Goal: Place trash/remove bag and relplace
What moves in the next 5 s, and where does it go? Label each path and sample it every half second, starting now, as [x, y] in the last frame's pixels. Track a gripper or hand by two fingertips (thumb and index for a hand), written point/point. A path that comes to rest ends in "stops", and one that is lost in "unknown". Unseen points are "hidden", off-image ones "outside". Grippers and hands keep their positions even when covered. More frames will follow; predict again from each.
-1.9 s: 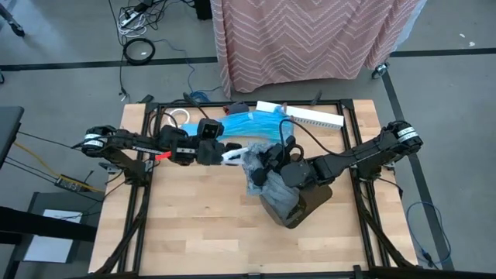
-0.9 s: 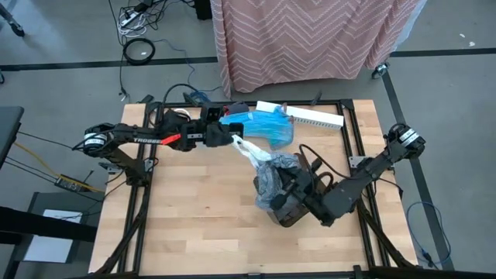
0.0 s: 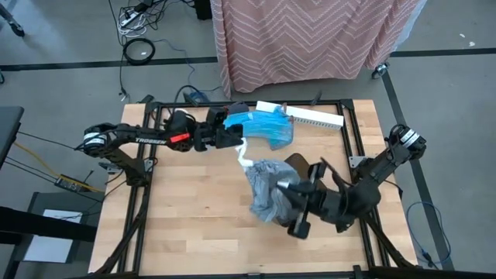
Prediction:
robot's left gripper: [243, 142]/[243, 142] [245, 162]/[245, 162] [254, 167]/[254, 167] [256, 171]/[256, 171] [271, 178]/[271, 178] [281, 184]/[281, 184] [261, 191]/[261, 191] [257, 167]/[257, 167] [247, 148]/[247, 148] [226, 146]/[226, 146] [237, 148]/[237, 148]
robot's right gripper: [277, 185]/[277, 185] [264, 165]/[264, 165] [259, 168]/[259, 168] [249, 167]/[249, 167] [248, 173]/[248, 173] [255, 174]/[255, 174] [257, 175]/[257, 175] [268, 184]/[268, 184] [264, 179]/[264, 179] [257, 168]/[257, 168] [247, 160]/[247, 160]

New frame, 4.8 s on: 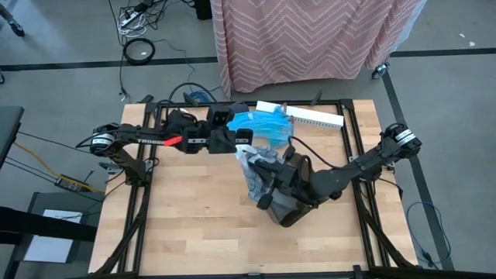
grey trash bag with white drawstring: [270, 181] [269, 180] [266, 175] [268, 173] [272, 157] [260, 122] [264, 100] [295, 108] [304, 133] [306, 143] [306, 145]
robot's left gripper: [236, 150]/[236, 150] [233, 142]/[233, 142] [211, 136]/[211, 136] [220, 129]/[220, 129] [230, 106]/[230, 106] [219, 45]/[219, 45] [256, 61]/[256, 61] [290, 80]/[290, 80] [305, 109]/[305, 109] [304, 123]/[304, 123] [297, 129]/[297, 129]
robot's right gripper: [249, 162]/[249, 162] [246, 163]/[246, 163] [247, 164]/[247, 164] [257, 179]/[257, 179] [264, 158]/[264, 158] [267, 72]/[267, 72] [274, 48]/[274, 48] [301, 49]/[301, 49] [318, 82]/[318, 82] [322, 105]/[322, 105] [319, 125]/[319, 125]

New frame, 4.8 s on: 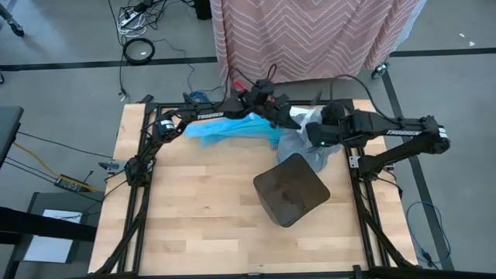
human hand: outside outside outside outside outside outside outside outside [224, 268]/[229, 260] [231, 256]/[236, 248] [241, 249]/[246, 241]
robot's left gripper: [300, 128]/[300, 128] [292, 134]/[292, 134] [283, 137]/[283, 137] [283, 142]/[284, 144] [273, 148]/[275, 150] [275, 137]/[276, 139] [270, 101]/[270, 103] [254, 103]/[254, 107] [269, 106]/[268, 112] [265, 103]/[263, 109] [272, 103]/[269, 109]
robot's right gripper: [326, 117]/[326, 117] [317, 133]/[317, 133] [317, 141]/[317, 141] [308, 156]/[317, 151] [313, 150]/[326, 143] [314, 145]/[325, 137] [320, 137]/[332, 127] [321, 132]/[334, 124] [321, 130]/[334, 123] [321, 134]/[333, 126] [313, 134]/[324, 126]

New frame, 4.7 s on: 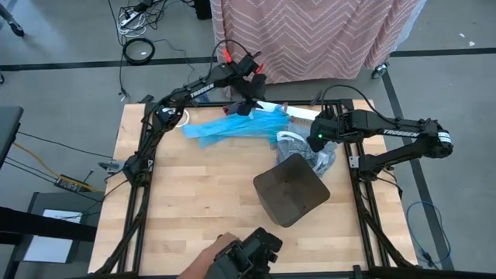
blue plastic trash bag: [246, 127] [246, 127] [246, 127] [243, 127] [236, 126] [235, 115] [239, 98] [224, 129] [217, 141] [223, 160] [218, 164]
human hand: [236, 248]/[240, 240] [244, 249]/[250, 242] [253, 250]/[259, 243] [252, 255]/[259, 249] [241, 265]/[248, 258] outside outside outside outside outside outside
robot's left gripper: [266, 103]/[263, 109] [277, 101]/[273, 107] [281, 105]/[278, 112] [278, 116]/[278, 116] [264, 106]/[264, 106] [255, 79]/[255, 79] [220, 76]/[220, 76] [218, 98]/[218, 98] [220, 109]/[220, 109] [226, 135]/[226, 135] [230, 136]/[230, 136]
robot's right gripper: [319, 134]/[331, 126] [310, 135]/[321, 127] [303, 135]/[313, 128] [294, 135]/[302, 128] [289, 132]/[296, 125] [293, 123]/[300, 115] [289, 114]/[299, 103] [291, 106]/[302, 92] [286, 108]/[297, 95] [280, 111]/[288, 102] [272, 131]/[278, 121]

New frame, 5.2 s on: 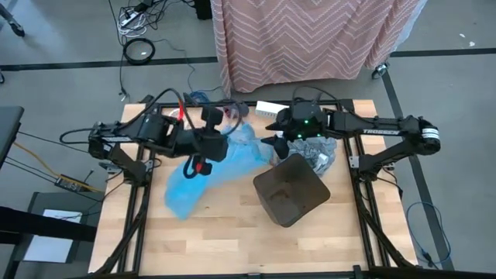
blue plastic trash bag: [216, 165] [217, 170] [216, 174] [214, 174] [218, 157] [215, 160] [210, 176] [211, 176] [213, 177] [215, 176] [217, 175]
robot's left gripper: [227, 136]/[227, 136] [222, 145]/[222, 145] [218, 153]/[218, 153] [214, 147]/[214, 147] [209, 129]/[209, 129] [212, 170]/[212, 170] [210, 188]/[210, 188] [210, 186]/[210, 186] [209, 183]/[209, 183] [209, 182]/[209, 182] [207, 179]/[207, 179]
robot's right gripper: [262, 140]/[266, 129] [259, 143]/[262, 131] [252, 153]/[253, 144] [248, 142]/[248, 142] [263, 118]/[263, 118] [285, 80]/[288, 74] [256, 154]/[255, 144] [245, 157]/[243, 144] [241, 160]/[236, 147] [230, 168]/[227, 161] [232, 144]/[232, 144]

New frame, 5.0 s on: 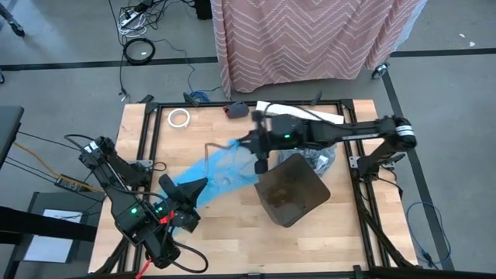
blue plastic trash bag: [217, 175] [247, 144] [260, 138] [260, 150] [270, 149] [276, 138] [277, 145] [270, 163] [262, 186] [256, 195] [252, 184]
robot's left gripper: [207, 179]/[207, 179] [211, 141]/[211, 141] [219, 126]/[219, 126] [223, 125]/[223, 125] [254, 105]/[254, 105] [241, 102]/[240, 102] [230, 126]/[230, 126] [233, 150]/[233, 150] [222, 146]/[222, 146] [242, 122]/[241, 123] [222, 135]/[221, 135]
robot's right gripper: [232, 144]/[232, 144] [276, 100]/[276, 100] [307, 91]/[307, 91] [310, 97]/[310, 97] [326, 89]/[326, 89] [338, 81]/[338, 81] [346, 78]/[346, 78] [337, 82]/[337, 82] [345, 149]/[345, 149] [352, 140]/[352, 140] [329, 141]/[331, 138]

